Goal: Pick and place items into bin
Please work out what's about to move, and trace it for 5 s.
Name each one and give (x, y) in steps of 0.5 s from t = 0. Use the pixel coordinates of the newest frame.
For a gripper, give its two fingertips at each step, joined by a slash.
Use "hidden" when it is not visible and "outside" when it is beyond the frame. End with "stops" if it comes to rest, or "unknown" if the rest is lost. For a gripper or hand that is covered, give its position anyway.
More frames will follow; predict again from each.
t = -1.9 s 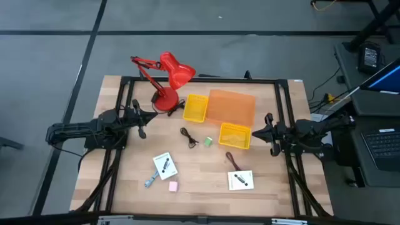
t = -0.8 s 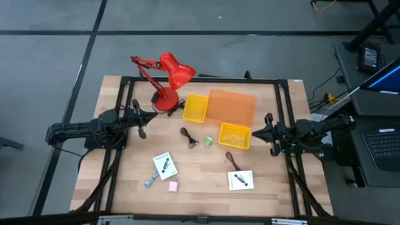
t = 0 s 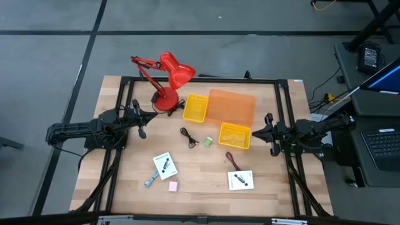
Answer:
robot's left gripper: (158, 114)/(158, 114) (158, 114)/(158, 114) (158, 114)/(158, 114) (158, 114)/(158, 114) (158, 114)/(158, 114) (158, 114)/(158, 114) (158, 116)/(158, 117) (159, 122)/(159, 122) (161, 120)/(161, 120) (165, 130)/(165, 130) (163, 142)/(163, 142)
robot's right gripper: (253, 134)/(253, 134) (253, 134)/(253, 134) (253, 134)/(253, 134) (253, 134)/(253, 134) (253, 134)/(253, 134) (253, 133)/(253, 133) (253, 133)/(253, 133) (252, 133)/(252, 133) (250, 125)/(250, 125) (246, 132)/(246, 132) (239, 136)/(239, 136)

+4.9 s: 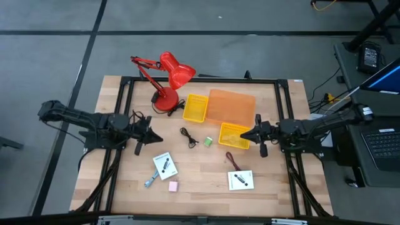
robot's left gripper: (163, 141)/(163, 141) (161, 148)/(161, 148) (157, 168)/(157, 168) (150, 168)/(150, 168) (147, 160)/(147, 160) (146, 158)/(148, 161) (146, 157)/(150, 162) (145, 157)/(149, 162) (147, 153)/(150, 157) (151, 153)/(154, 156) (151, 154)/(154, 156)
robot's right gripper: (240, 136)/(240, 136) (231, 142)/(231, 142) (229, 145)/(229, 145) stops

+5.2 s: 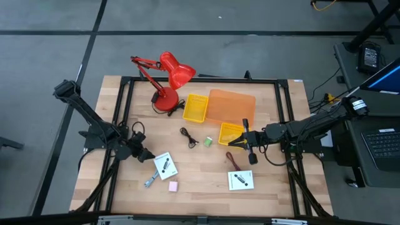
robot's left gripper: (153, 154)/(156, 157) (154, 156)/(157, 159) (155, 157)/(158, 161) (157, 159)/(160, 163) (158, 159)/(161, 162) (158, 160)/(161, 162) (159, 160)/(161, 163) (158, 159)/(160, 162) (157, 161)/(159, 163) (155, 166)/(156, 166) (159, 161)/(159, 161)

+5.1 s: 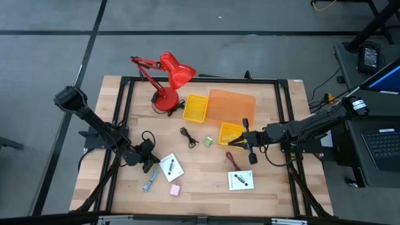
white product box: (171, 167) (173, 162) (175, 159) (175, 159) (175, 159) (176, 159) (176, 159) (176, 159) (176, 158) (176, 157) (177, 155)
robot's left gripper: (159, 161)/(159, 161) (161, 157)/(161, 157) (162, 154)/(162, 154) (162, 154)/(162, 154) (162, 154)/(162, 154) (162, 155)/(162, 155) (162, 155)/(162, 155) (162, 156)/(162, 156) (162, 156)/(162, 156) (163, 156)/(163, 156) (166, 153)/(166, 153)
robot's right gripper: (228, 144)/(228, 144) (225, 142)/(225, 142) (206, 150)/(206, 149) (195, 161)/(194, 153) (190, 169)/(187, 162) (189, 166)/(186, 159) (188, 164)/(185, 157) (189, 163)/(186, 157) (186, 160)/(183, 155) (184, 159)/(182, 154) (185, 155)/(184, 155)

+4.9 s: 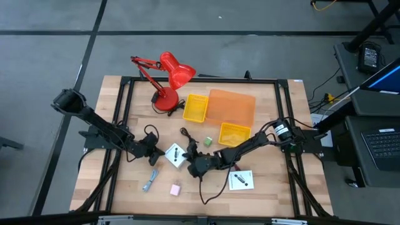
white product box: (176, 156) (180, 151) (187, 144) (197, 135) (208, 125) (214, 113) (220, 103) (223, 99) (226, 102) (227, 103) (224, 105)
robot's left gripper: (165, 154)/(165, 154) (167, 152)/(167, 152) (170, 141)/(170, 141) (170, 138)/(170, 138) (174, 134)/(174, 134) (178, 126)/(178, 126) stops
robot's right gripper: (184, 156)/(184, 155) (188, 152)/(187, 151) (196, 146)/(196, 145) (213, 137)/(213, 136) (223, 128)/(224, 127) (224, 117)/(224, 116) (226, 109)/(226, 108) (231, 102)/(231, 101) (233, 104)/(234, 104) (234, 106)/(234, 106) (230, 107)/(231, 107)

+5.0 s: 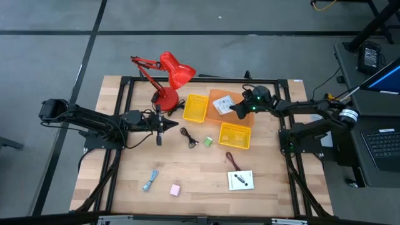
robot's left gripper: (179, 124)/(179, 124) (179, 124)/(179, 124) (179, 124)/(179, 124) (178, 129)/(178, 129) (178, 138)/(178, 138) (173, 151)/(173, 151) (165, 161)/(165, 162) (160, 172)/(160, 172) (152, 180)/(152, 180) (148, 180)/(151, 183) (148, 183)/(152, 187)
robot's right gripper: (230, 107)/(231, 107) (230, 108)/(231, 107) (226, 100)/(227, 98) (221, 106)/(221, 106) (215, 121)/(215, 121) (216, 143)/(216, 143) stops

